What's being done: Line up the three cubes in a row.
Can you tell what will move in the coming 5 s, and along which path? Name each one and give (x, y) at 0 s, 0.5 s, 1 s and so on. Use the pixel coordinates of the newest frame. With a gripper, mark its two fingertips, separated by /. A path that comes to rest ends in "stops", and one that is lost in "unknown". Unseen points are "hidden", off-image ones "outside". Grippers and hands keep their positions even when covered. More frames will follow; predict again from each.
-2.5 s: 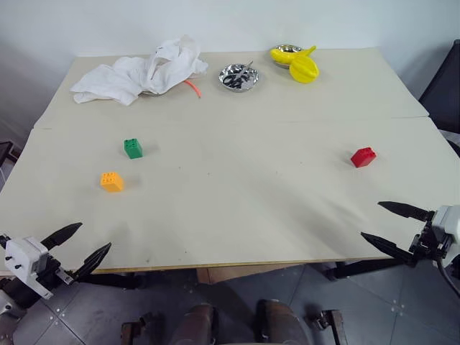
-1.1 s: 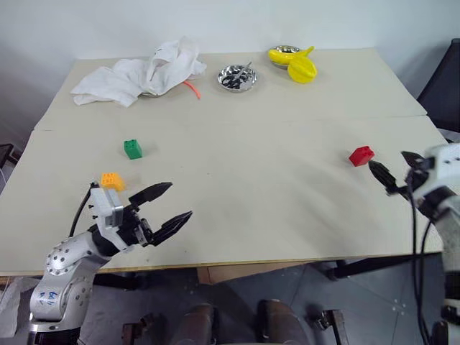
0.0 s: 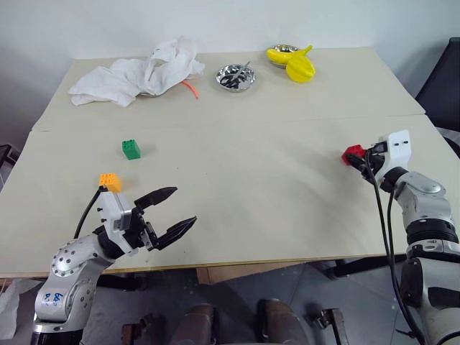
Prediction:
red toy block: (354, 155) (298, 179) (280, 185) (278, 190) (279, 190) (282, 190) (284, 190) (284, 190) (288, 191) stops
green toy block: (131, 149) (131, 149) (130, 150) (128, 150) (127, 151) (131, 149) (134, 148) (133, 148) (139, 147) stops
left gripper: (178, 188)/(197, 217) (170, 201)/(187, 231) (167, 207)/(184, 236) (164, 206)/(182, 236) (148, 209)/(168, 235) (86, 221)/(115, 233) (37, 229)/(73, 229) (50, 183)/(91, 190) (108, 134)/(141, 134) (123, 139)/(152, 139) (133, 144)/(149, 146)
right gripper: (362, 151)/(346, 156) (298, 169)/(294, 186) (279, 175)/(277, 191) (276, 180)/(275, 199) (282, 178)/(281, 204) (309, 172)/(302, 201) (333, 164)/(318, 195) (333, 162)/(318, 191) (321, 159)/(306, 189) stops

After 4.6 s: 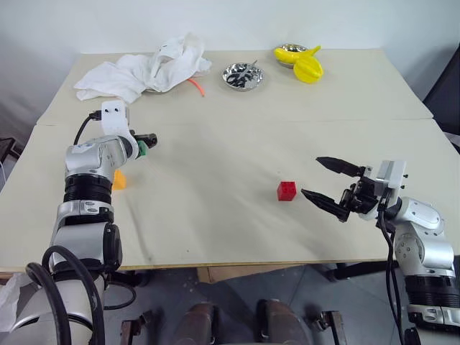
green toy block: (138, 147) (155, 152) (217, 181) (244, 188) (247, 190) stops
orange toy block: (116, 180) (117, 178) (117, 178) (118, 178) (119, 177) (116, 178) (118, 178) (124, 175) (118, 178) (124, 175) (175, 180)
left gripper: (126, 140)/(155, 139) (149, 150)/(163, 154) (218, 173)/(224, 190) (247, 180)/(249, 195) (249, 178)/(251, 197) (228, 167)/(234, 194) (125, 183)/(149, 204) (31, 232)/(72, 231) (81, 182)/(115, 182) (112, 175)/(139, 174) (171, 172)/(183, 186)
right gripper: (316, 159)/(300, 189) (327, 161)/(311, 192) (359, 175)/(344, 209) (363, 191)/(349, 224) (360, 192)/(346, 226) (349, 184)/(335, 217) (320, 171)/(310, 205) (302, 172)/(298, 208) (302, 179)/(300, 215) (303, 186)/(300, 222) (328, 188)/(321, 224)

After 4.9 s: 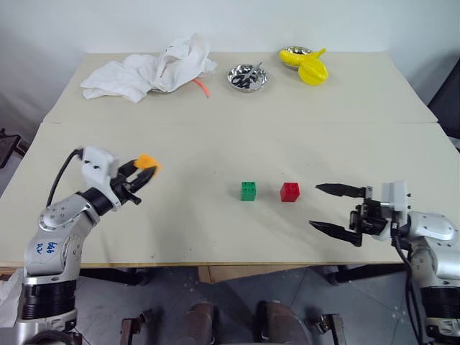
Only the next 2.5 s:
orange toy block: (147, 165) (185, 182) (197, 185) (209, 188) (209, 188) (204, 189)
left gripper: (141, 160)/(157, 167) (182, 174)/(192, 189) (196, 177)/(202, 192) (211, 180)/(213, 196) (212, 174)/(212, 198) (176, 183)/(178, 212)
right gripper: (316, 186)/(308, 221) (333, 193)/(324, 228) (338, 198)/(328, 234) (343, 203)/(332, 239) (343, 203)/(331, 239) (348, 200)/(336, 235)

